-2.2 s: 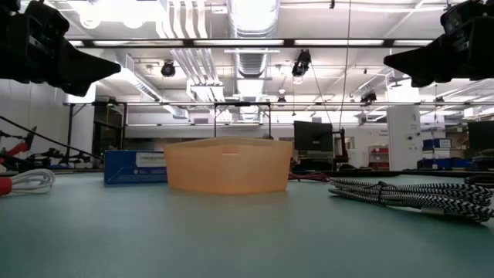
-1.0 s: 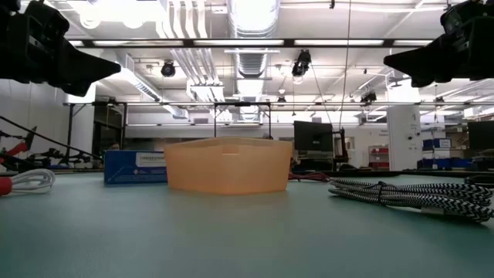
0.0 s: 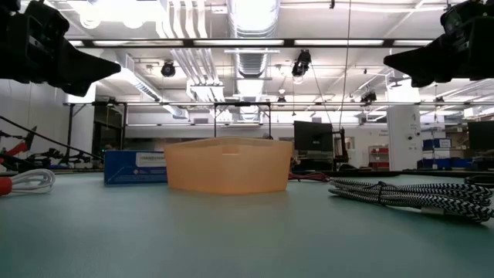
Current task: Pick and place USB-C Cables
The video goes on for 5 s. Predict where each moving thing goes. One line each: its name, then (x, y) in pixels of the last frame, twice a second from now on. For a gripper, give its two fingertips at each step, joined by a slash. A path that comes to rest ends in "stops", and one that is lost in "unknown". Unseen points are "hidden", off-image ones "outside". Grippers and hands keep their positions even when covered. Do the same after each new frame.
robot's left gripper: (117, 71)/(117, 71) (117, 71)/(117, 71) (117, 71)/(117, 71) (117, 70)/(117, 70) (117, 73)/(117, 73) (121, 65)/(121, 65) (123, 62)/(123, 62) stops
robot's right gripper: (381, 76)/(381, 76) (381, 76)/(381, 76) (382, 75)/(382, 75) (381, 73)/(381, 73) (376, 53)/(376, 53) (355, 52)/(355, 53) (342, 66)/(342, 66) (400, 114)/(400, 114) (486, 133)/(486, 133) outside outside

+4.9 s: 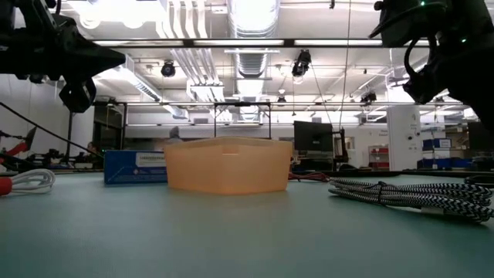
black coiled cable: (489, 181) (489, 181) (489, 181) (489, 181) (489, 181) (480, 166) (454, 126) (414, 84) (367, 64) (315, 60) (272, 64)
robot's right gripper: outside outside outside outside outside outside (431, 126)/(433, 128) (390, 87)/(393, 89) (341, 69)/(344, 71) (295, 66)/(297, 69) (252, 65)/(255, 67)

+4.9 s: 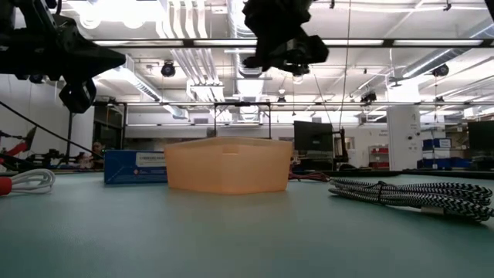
black coiled cable: (279, 61) (243, 77) (222, 99) (223, 121) (224, 141) (227, 153) (229, 163) (231, 171) (231, 171) (231, 172) (234, 175)
robot's right gripper: (260, 65)/(263, 68) (221, 71)/(224, 74) (207, 103)/(209, 105) (210, 122)/(212, 124) (213, 145)/(215, 146) (213, 156)/(216, 157) (216, 173)/(218, 174) stops

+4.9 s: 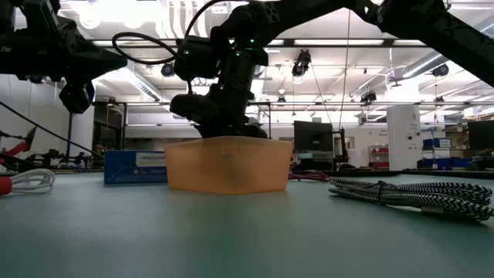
robot's left gripper: (125, 64)/(125, 64) (125, 64)/(125, 64) (125, 64)/(125, 64) (125, 64)/(125, 64) (125, 64)/(125, 64) (125, 65)/(125, 65) (133, 58)/(133, 58) (161, 51)/(161, 51) (184, 1)/(184, 1) outside (97, 70)/(97, 70)
robot's right gripper: (212, 173)/(216, 174) (212, 173)/(216, 174) (211, 173)/(217, 174) (209, 157)/(220, 160) (221, 94)/(228, 97) (269, 36)/(270, 42) (317, 40)/(315, 44) (348, 27)/(345, 31) outside/(366, 4) outside outside

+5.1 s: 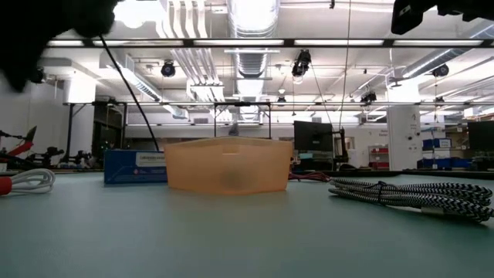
white coiled cable: (17, 183) (17, 183) (17, 183) (17, 183) (18, 183) (20, 183) (23, 181) (40, 170) (57, 159) (93, 129) (180, 46)
robot's left gripper: (18, 93)/(18, 93) outside outside outside outside/(20, 188) outside/(20, 200) outside/(19, 201) (4, 198)/(13, 200) (19, 191)/(25, 193) (104, 134)/(108, 134) (217, 7)/(219, 1)
robot's right gripper: outside outside outside outside outside outside outside outside outside outside (382, 4)/(377, 9)

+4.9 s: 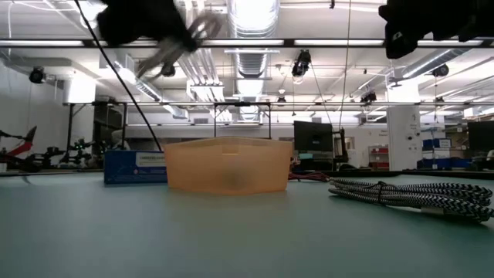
white coiled cable: (180, 46) hidden (231, 1) (233, 3) (230, 3) (210, 6) (201, 7) (202, 3) (202, 2) (203, 2) (207, 6)
robot's left gripper: (194, 44)/(197, 39) outside outside outside outside outside outside outside outside outside outside
robot's right gripper: (385, 4)/(379, 9) outside outside outside outside outside outside outside outside outside outside

